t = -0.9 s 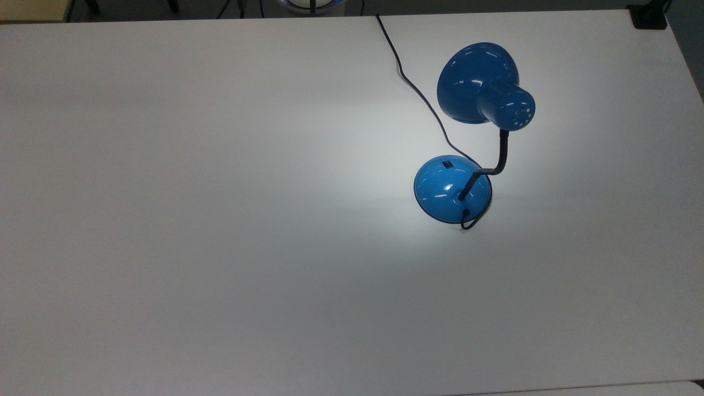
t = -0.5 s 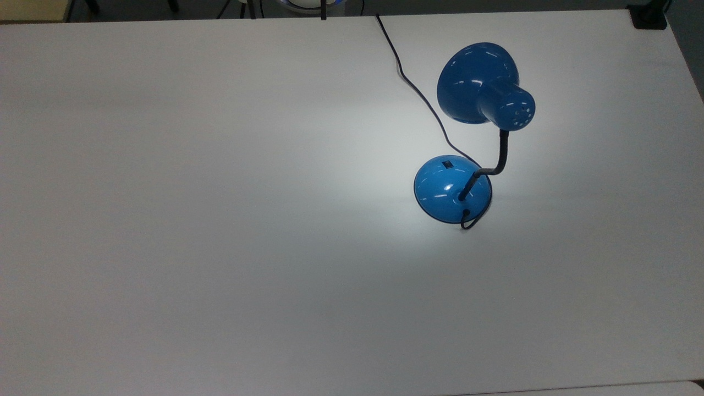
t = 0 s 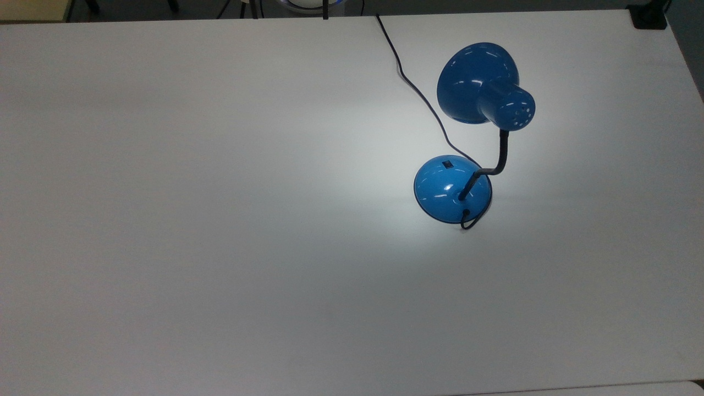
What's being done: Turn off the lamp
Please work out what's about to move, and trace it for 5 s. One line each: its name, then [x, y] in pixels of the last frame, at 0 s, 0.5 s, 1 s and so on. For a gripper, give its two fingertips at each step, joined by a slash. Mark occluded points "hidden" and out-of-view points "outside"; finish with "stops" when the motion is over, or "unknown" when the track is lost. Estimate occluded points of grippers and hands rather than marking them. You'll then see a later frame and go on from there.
gripper: [250, 6]/[315, 9] outside [266, 9]/[313, 1] [360, 57]/[360, 57] [413, 91]/[413, 91] [434, 121]/[434, 121] [433, 141]/[434, 141] [444, 152]/[444, 152] [439, 167]/[439, 167] stops

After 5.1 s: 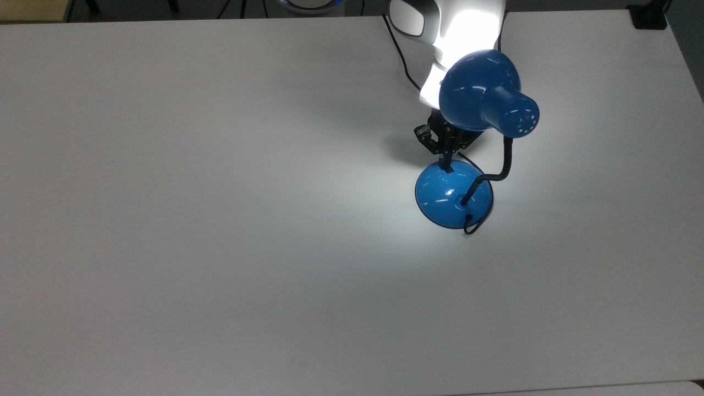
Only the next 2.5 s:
gripper: [444, 169]/[444, 169] [449, 168]/[450, 168] [443, 163]/[443, 163] [419, 111]/[427, 111] [354, 32]/[406, 43] outside/[282, 13]

